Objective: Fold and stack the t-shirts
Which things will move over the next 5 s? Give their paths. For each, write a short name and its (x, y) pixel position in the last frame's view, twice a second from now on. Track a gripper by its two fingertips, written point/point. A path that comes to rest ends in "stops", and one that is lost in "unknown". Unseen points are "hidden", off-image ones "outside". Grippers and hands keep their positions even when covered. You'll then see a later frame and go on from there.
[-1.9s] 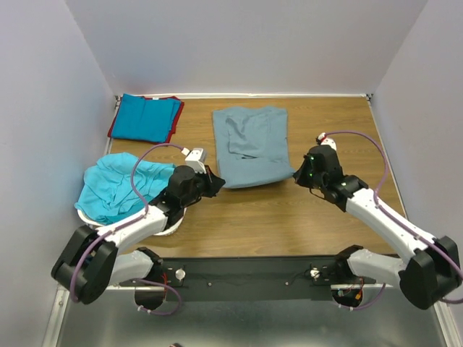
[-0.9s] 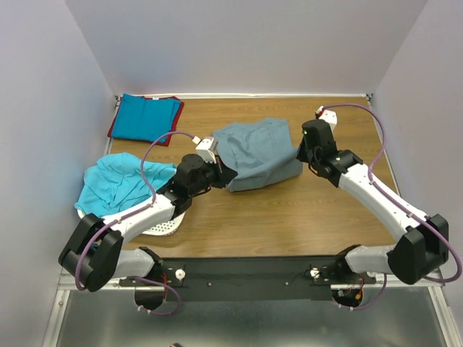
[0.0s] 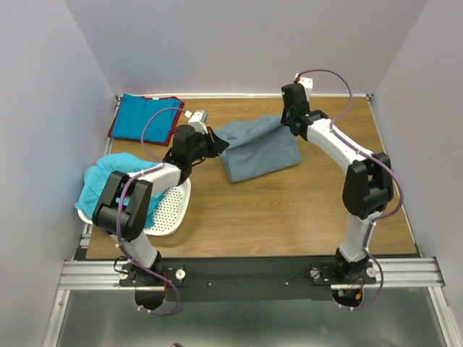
robot's left gripper: (227, 143)/(227, 143) (223, 139)/(223, 139) (208, 128)/(222, 127) (212, 154)/(225, 155) (214, 146)/(226, 146) (212, 148)/(225, 145) (213, 148)/(227, 145) (220, 149)/(233, 146) (232, 152)/(245, 150) (241, 153)/(253, 151) (247, 154)/(251, 153)
robot's right gripper: (291, 117)/(291, 117) (280, 116)/(281, 116) (273, 108)/(294, 110) (261, 140)/(279, 140) (256, 145)/(273, 146) (257, 146)/(273, 147) (257, 147)/(273, 148) (257, 147)/(273, 148) (257, 149)/(273, 151) (256, 153)/(272, 155) (256, 156)/(272, 158)

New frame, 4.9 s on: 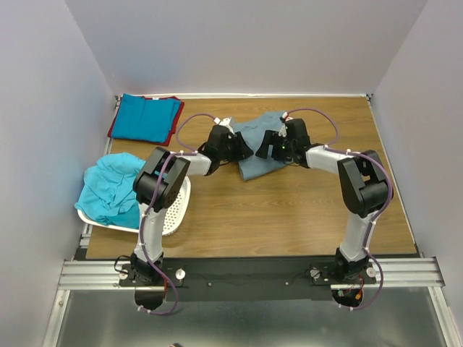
grey-blue t-shirt: (263, 145) (260, 145) (235, 133) (211, 124) (189, 115) (173, 109) (163, 104) (154, 102) (144, 104) (141, 114) (138, 115)
robot's left gripper: (245, 154)/(252, 152) (245, 150)/(245, 150) (219, 126)/(219, 126) (196, 111)/(196, 111) (174, 100)/(174, 100) (161, 95)/(161, 95) (149, 88)/(149, 88) (138, 87)/(138, 87) (109, 79)/(131, 87) (112, 77)/(136, 82) (172, 117)/(196, 121)
robot's right gripper: (256, 155)/(272, 157) (259, 158)/(275, 160) (262, 151)/(279, 152) (264, 155)/(281, 156) (263, 158)/(281, 159) (262, 161)/(279, 162) (262, 161)/(278, 162) (262, 161)/(278, 162) (262, 161)/(279, 162) (263, 157)/(280, 157) (278, 146)/(299, 146)

